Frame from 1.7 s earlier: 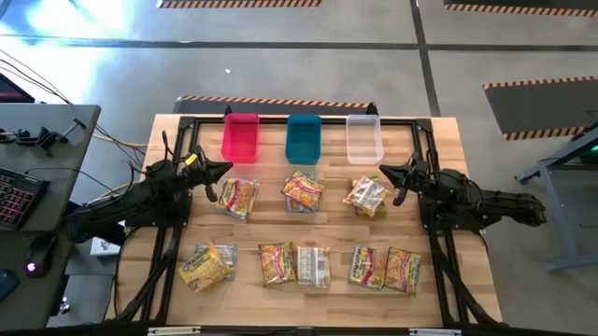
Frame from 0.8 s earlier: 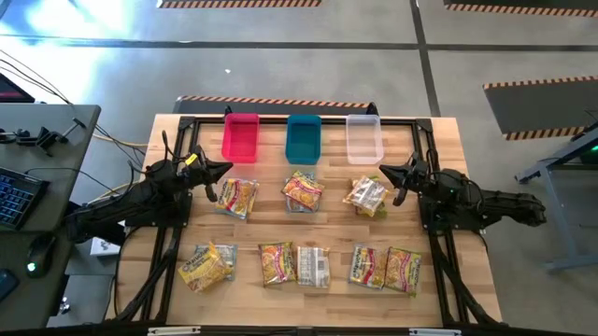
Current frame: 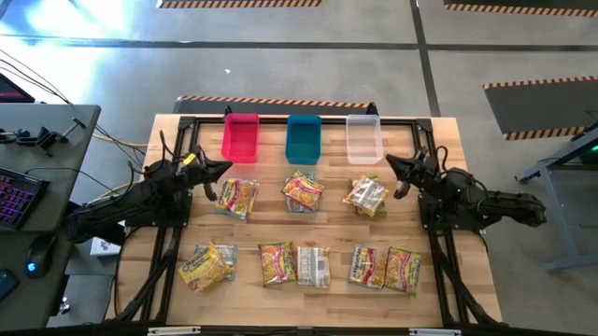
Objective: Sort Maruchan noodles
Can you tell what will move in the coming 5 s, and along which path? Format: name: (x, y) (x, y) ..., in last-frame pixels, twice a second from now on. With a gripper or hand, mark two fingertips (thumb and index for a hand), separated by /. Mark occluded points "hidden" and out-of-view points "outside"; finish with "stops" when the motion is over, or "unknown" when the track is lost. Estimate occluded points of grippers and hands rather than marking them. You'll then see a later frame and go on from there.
pink and yellow ramen packet: (303, 189) (303, 189) (302, 190) (301, 193) (300, 195) (298, 197) (295, 200) stops
white and blue ramen packet: (301, 193) (301, 193) (300, 194) (299, 196) (298, 197) (296, 200) stops
robot's left gripper: (232, 163)/(232, 163) (230, 157)/(230, 157) stops
robot's right gripper: (386, 156)/(386, 156) (371, 158)/(371, 158) (337, 162)/(340, 157) (308, 180)/(311, 175) (306, 188)/(309, 183) (304, 193)/(306, 189) (304, 190)/(304, 190) (303, 186)/(303, 186) (312, 196)/(315, 191) (311, 201)/(313, 197) (307, 202)/(309, 199)

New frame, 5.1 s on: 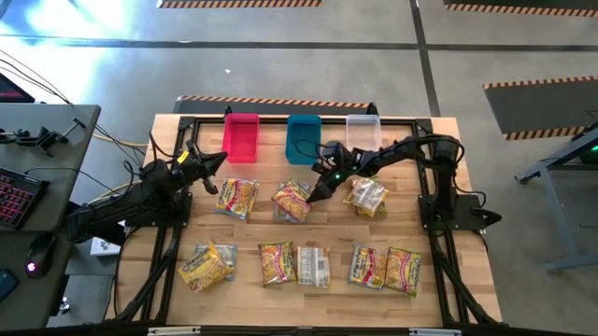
pink and yellow ramen packet: (292, 201) (289, 203) (284, 200) (281, 176) (299, 135) (304, 119) stops
hand on the right: outside outside outside outside (357, 315)/(364, 304) (354, 313)/(361, 303) (349, 311)/(357, 300) (345, 310)/(352, 299) (341, 307)/(348, 294) (338, 306)/(344, 295) (330, 307)/(338, 298)
robot's right gripper: (307, 204)/(308, 200) (305, 204)/(306, 203) (299, 201)/(299, 201) (299, 166)/(299, 166) (316, 115)/(316, 115) (313, 114)/(313, 113) (309, 108)/(309, 108) (305, 107)/(305, 107) (307, 108)/(308, 105) (303, 111)/(309, 98) (296, 128)/(299, 112)

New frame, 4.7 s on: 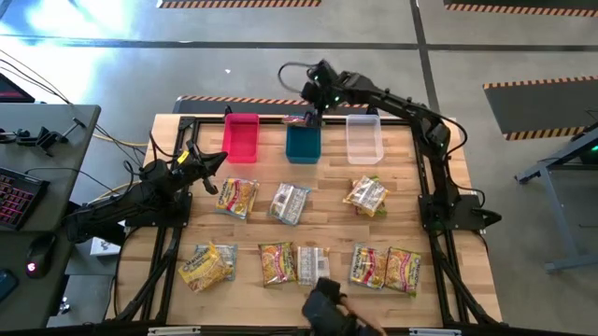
hand on the right: (337, 307)/(343, 298) (325, 308)/(334, 298) (313, 308)/(326, 299) (320, 312)/(324, 302) (320, 308)/(324, 299) (326, 306)/(333, 296) (327, 305)/(334, 295) (328, 304)/(335, 293) stops
robot's right gripper: (303, 121)/(308, 108) (299, 125)/(303, 110) (298, 130)/(300, 118) (297, 124)/(298, 120) (291, 116)/(291, 112) (294, 119)/(294, 115) stops

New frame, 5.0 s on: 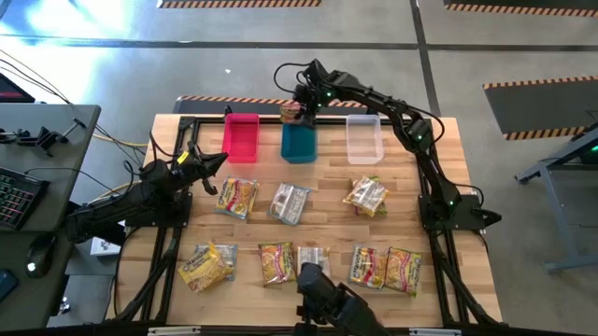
pink and yellow ramen packet: (296, 113) (297, 113) (295, 110) (298, 113) (297, 117) (296, 119) (297, 122) (300, 125) stops
hand on the right: (329, 301)/(336, 290) (329, 302)/(336, 292) (330, 302)/(337, 292) (327, 308)/(335, 298) (322, 310)/(331, 300) (321, 308)/(330, 298) (324, 307)/(333, 297) (328, 307)/(338, 296) (331, 307)/(342, 296) stops
robot's right gripper: (296, 117)/(296, 114) (297, 118)/(297, 114) (295, 113)/(296, 110) (296, 116)/(297, 112) (293, 120)/(295, 117) (292, 122)/(294, 119) (296, 121)/(300, 112) (298, 120)/(302, 111) (307, 123)/(310, 115) (305, 122)/(308, 118) (306, 121)/(311, 112)

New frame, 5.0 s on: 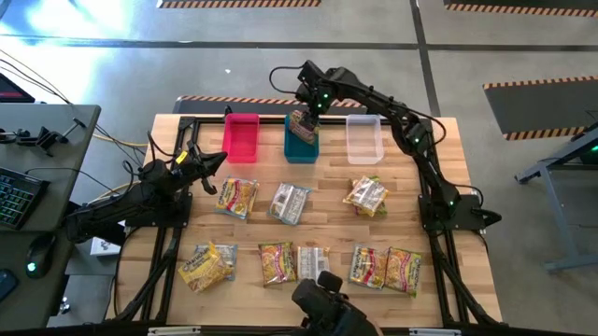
blue-edged yellow ramen packet: (236, 197) (236, 197) (236, 197) (237, 197) (239, 198) (244, 197) (250, 193) (256, 189) (261, 182) (265, 173) (266, 171)
hand on the right: (335, 309)/(346, 299) (329, 323)/(328, 315) outside outside outside outside outside outside outside outside outside
robot's left gripper: (228, 154)/(228, 154) (237, 164)/(237, 164) (238, 175)/(239, 176) (221, 190)/(228, 192) (224, 192)/(231, 194) (237, 188)/(238, 188) (255, 172)/(255, 172) (258, 170)/(258, 170) (258, 166)/(258, 166) (248, 175)/(251, 179) (249, 182)/(255, 185)
robot's right gripper: (306, 121)/(311, 112) (298, 119)/(298, 118) (306, 147)/(306, 147) (313, 159)/(313, 159) (313, 160)/(313, 160) (311, 163)/(311, 162) (289, 181)/(290, 171) (271, 182)/(270, 172) (266, 188)/(264, 178) (271, 191)/(268, 181) (275, 186)/(272, 176)

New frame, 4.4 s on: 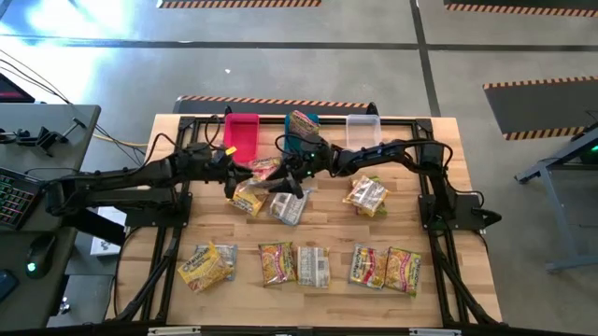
blue-edged yellow ramen packet: (264, 174) (266, 171) (268, 169) (269, 169) (270, 169) (269, 170) (271, 170) (274, 173) (272, 179) (272, 184) (271, 186)
robot's left gripper: (251, 172)/(253, 176) (247, 184)/(252, 186) (254, 181)/(259, 185) (259, 192)/(262, 197) (260, 183)/(262, 190) (264, 180)/(264, 190) (267, 179)/(267, 183) (269, 184)/(269, 184) (266, 179)/(266, 179) stops
robot's right gripper: (269, 191)/(267, 181) (274, 186)/(272, 176) (276, 187)/(273, 177) (277, 187)/(275, 177) (285, 179)/(285, 169) (286, 177)/(286, 167) (287, 177)/(287, 168) (293, 187)/(292, 179) (297, 195)/(298, 190) (294, 193)/(295, 189) (289, 187)/(288, 182)

